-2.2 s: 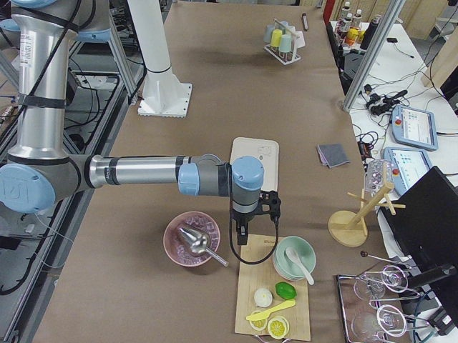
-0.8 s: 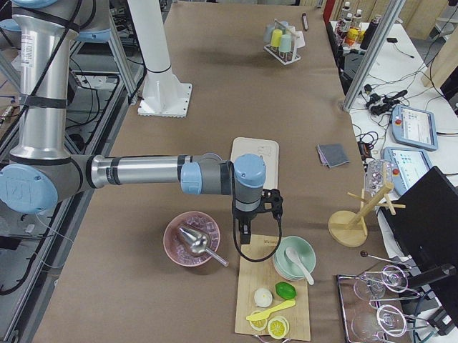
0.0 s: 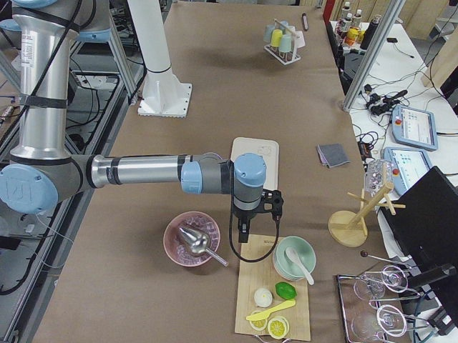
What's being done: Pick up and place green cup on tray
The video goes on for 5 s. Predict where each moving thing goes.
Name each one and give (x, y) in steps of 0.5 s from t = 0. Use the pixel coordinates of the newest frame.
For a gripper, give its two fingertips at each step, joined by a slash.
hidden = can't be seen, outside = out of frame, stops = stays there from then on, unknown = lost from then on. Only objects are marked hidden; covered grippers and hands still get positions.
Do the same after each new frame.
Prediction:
cream rectangular tray: (254, 166) (254, 166) (254, 166) (254, 166) (254, 166) (254, 166) (254, 166) (254, 166) (255, 165) (252, 151) (249, 135)
robot's left gripper: outside outside outside/(264, 3) outside/(273, 10) (286, 5)/(275, 17) (286, 11)/(275, 22) (291, 16)/(280, 21) (286, 33)/(276, 31) (284, 41)/(276, 37) (285, 45)/(277, 40) (286, 48)/(278, 42)
robot's right gripper: (243, 214)/(243, 239) (245, 210)/(244, 235) (261, 195)/(259, 217) (267, 187)/(265, 208) (264, 179)/(264, 198) (266, 186)/(264, 204) (261, 186)/(259, 203) (258, 187)/(256, 198) (255, 192)/(255, 193) (255, 185)/(255, 185) (255, 159)/(255, 159)

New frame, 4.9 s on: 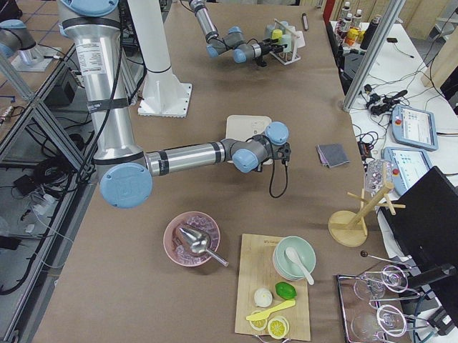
cream rectangular tray: (249, 139) (250, 119) (250, 104) (250, 101) (249, 99) stops
robot's right gripper: (254, 165)/(254, 165) (255, 135)/(255, 136) (253, 123)/(253, 124) (253, 118)/(252, 119) (251, 116)/(251, 117) (249, 113)/(248, 117) (258, 115)/(257, 127) (267, 140)/(267, 155) (259, 174)/(259, 193) (245, 200)/(245, 222) (234, 221)/(232, 246)

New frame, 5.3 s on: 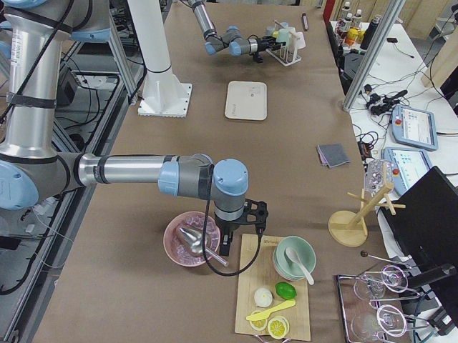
green cup: (283, 37) (282, 31) (282, 24) (281, 19) (280, 21) (270, 45) (253, 61) (250, 70) (249, 77) (248, 81) (248, 83)
robot's left gripper: (285, 45)/(280, 41) (283, 42)/(279, 37) (283, 35)/(279, 31) (283, 27)/(280, 23) (281, 27)/(279, 29) (272, 44)/(268, 52) (260, 60)/(251, 68) (247, 75)/(236, 78) (251, 82)/(240, 84) (254, 85)/(244, 87) (254, 87)/(244, 88)

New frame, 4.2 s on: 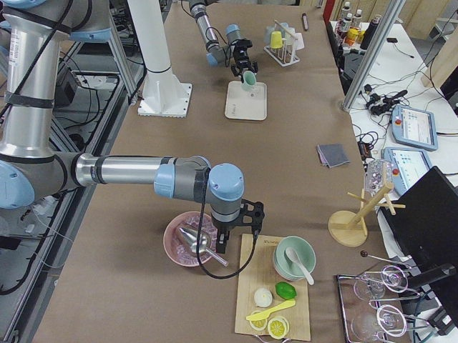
green cup: (248, 80) (248, 82) (248, 84) (248, 86) (249, 88) stops
robot's left gripper: (253, 83)/(243, 84) (255, 87)/(244, 88) (254, 87)/(243, 88) (253, 89)/(242, 89) (252, 92)/(242, 92) (254, 94)/(243, 94) (255, 93)/(244, 94) (260, 89)/(245, 91) (260, 85)/(245, 87) (262, 81)/(247, 84) (280, 68)/(267, 75)

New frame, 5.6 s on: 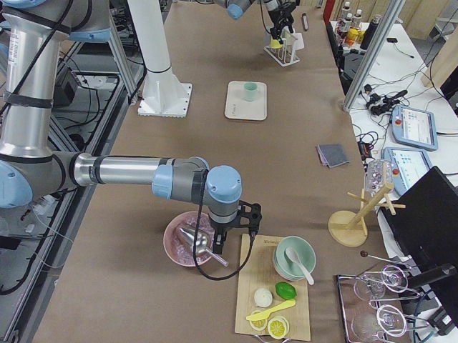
robot's left gripper: (290, 38)/(280, 48) (298, 10)/(292, 19) (287, 4)/(285, 9) outside/(272, 3) outside outside stops

